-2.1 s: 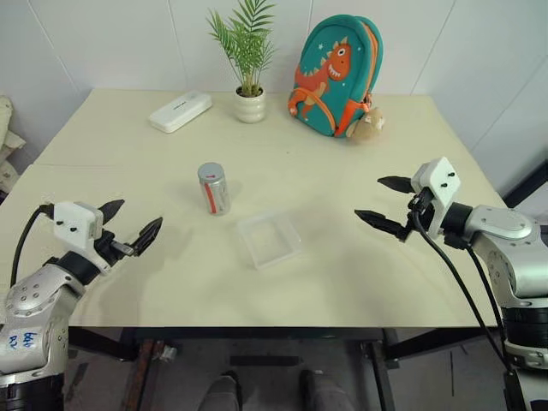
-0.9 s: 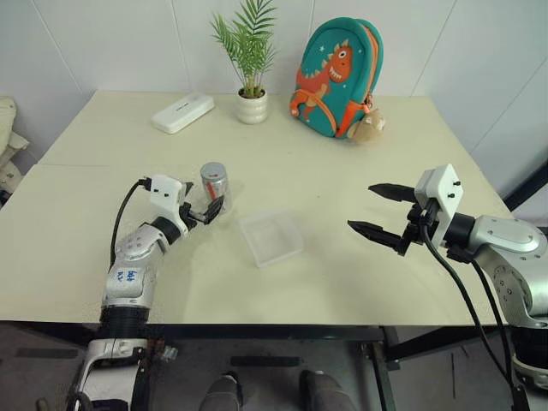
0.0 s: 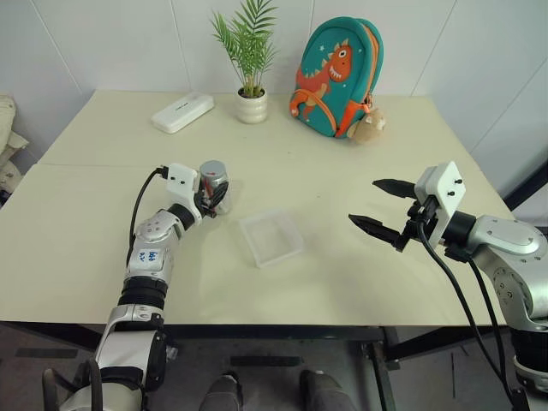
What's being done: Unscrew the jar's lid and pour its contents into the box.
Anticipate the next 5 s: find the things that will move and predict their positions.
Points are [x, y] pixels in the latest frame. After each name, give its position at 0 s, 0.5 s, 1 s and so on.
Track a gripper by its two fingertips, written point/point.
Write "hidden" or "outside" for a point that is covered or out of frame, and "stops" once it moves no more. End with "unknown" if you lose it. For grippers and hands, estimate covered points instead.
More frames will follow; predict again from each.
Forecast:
silver jar with red stripe: [217, 188] [205, 182] [225, 193] [240, 196] [248, 199] [252, 204] [259, 217] [257, 219] [253, 221] stops
round gray lid with red arrow: [213, 170] [200, 162] [222, 171] [237, 173] [246, 175] [250, 180] [258, 193] [256, 197] [253, 199] stops
left gripper: [229, 182]/[207, 173] [219, 176]/[196, 166] [240, 193]/[225, 176] [254, 198]/[242, 179] [261, 203]/[252, 182] [265, 209]/[256, 187] [271, 223]/[265, 197] [269, 227]/[263, 201] [265, 229]/[259, 202] [263, 231]/[258, 203] [262, 231]/[256, 204]
right gripper: [348, 215]/[372, 182] [317, 178]/[346, 146] [235, 167]/[268, 140] [220, 170]/[254, 145] [217, 175]/[248, 151] [223, 183]/[244, 161] [232, 202]/[245, 174] [229, 212]/[242, 178] [225, 221]/[239, 180] [220, 216]/[232, 172] [224, 215]/[235, 173]

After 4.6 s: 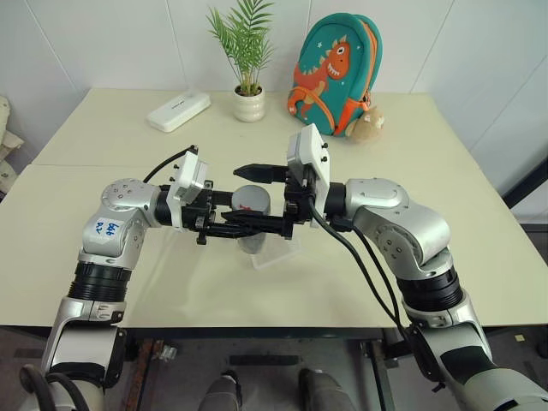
round gray lid with red arrow: [251, 201] [249, 202] [245, 204] [239, 205] [244, 206] [245, 204] [245, 202] stops
left gripper: [263, 231]/[258, 203] [261, 231]/[256, 204] [258, 232]/[252, 205] [253, 233]/[247, 206] [259, 236]/[252, 208] [259, 234]/[253, 206] stops
right gripper: [221, 215]/[233, 172] [225, 215]/[236, 173] [236, 212]/[246, 170] [255, 203]/[268, 162] [220, 212]/[232, 169] [223, 216]/[236, 173] [235, 217]/[249, 175] [258, 211]/[274, 171] [243, 210]/[258, 171] [228, 209]/[243, 170] [214, 209]/[228, 170]

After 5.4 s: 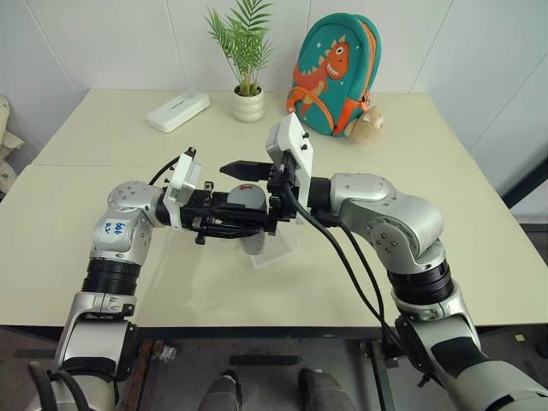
silver jar with red stripe: [250, 222] [251, 222] [252, 221] [251, 223] [252, 222] [252, 218] [253, 217] [253, 217] [253, 217] [246, 213] [235, 205]
round gray lid with red arrow: [247, 199] [248, 199] [248, 199] [248, 201] [249, 200] [251, 195] [252, 194] [252, 194] [253, 190] [277, 202] [316, 226]
left gripper: [261, 229]/[254, 203] [262, 229]/[255, 203] [263, 229]/[256, 202] [262, 231]/[255, 204] [263, 230]/[256, 203] [264, 225]/[258, 199] [264, 223]/[259, 198] [264, 223]/[259, 198] [264, 224]/[259, 198] [258, 220]/[252, 194] [248, 211]/[241, 187]
right gripper: [207, 211]/[219, 170] [219, 213]/[232, 173] [244, 212]/[259, 173] [265, 209]/[281, 172] [262, 213]/[278, 176] [232, 206]/[250, 169] [225, 205]/[244, 170] [227, 204]/[242, 174] [231, 201]/[243, 173] [256, 210]/[270, 185] [295, 229]/[313, 210]

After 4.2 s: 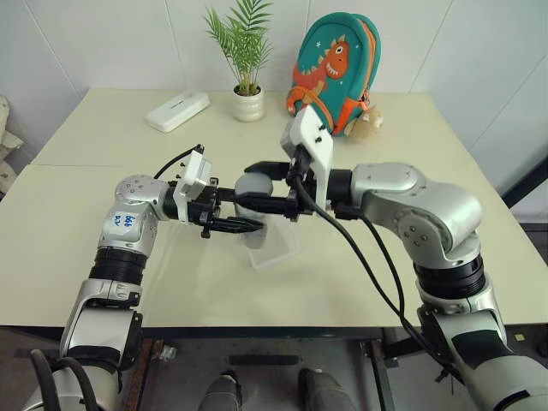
silver jar with red stripe: [253, 218] [242, 210] [231, 202] [223, 195] [233, 166] [265, 164] [289, 169] [289, 172] [253, 178] [218, 184] [215, 190]
round gray lid with red arrow: [253, 187] [292, 211] [331, 235] [363, 254] [363, 254] [364, 254] [366, 256] [365, 255] [364, 253] stops
small brown pellet: hidden hidden hidden hidden hidden hidden [282, 207] [284, 251] stops
left gripper: [264, 225]/[259, 199] [254, 216]/[247, 192] [244, 207]/[236, 185] [236, 200]/[227, 179] [251, 178]/[244, 152] [283, 172]/[272, 158] [305, 180]/[293, 171] [305, 182]/[293, 174] [268, 181]/[251, 172] [231, 180]/[210, 170] [232, 191]/[206, 177]
right gripper: [232, 199]/[244, 170] [271, 218]/[287, 195] [310, 237]/[330, 219] [343, 253]/[372, 236] [357, 255]/[375, 220] [358, 253]/[376, 216] [352, 247]/[371, 212] [348, 244]/[367, 209] [353, 244]/[369, 208] stops

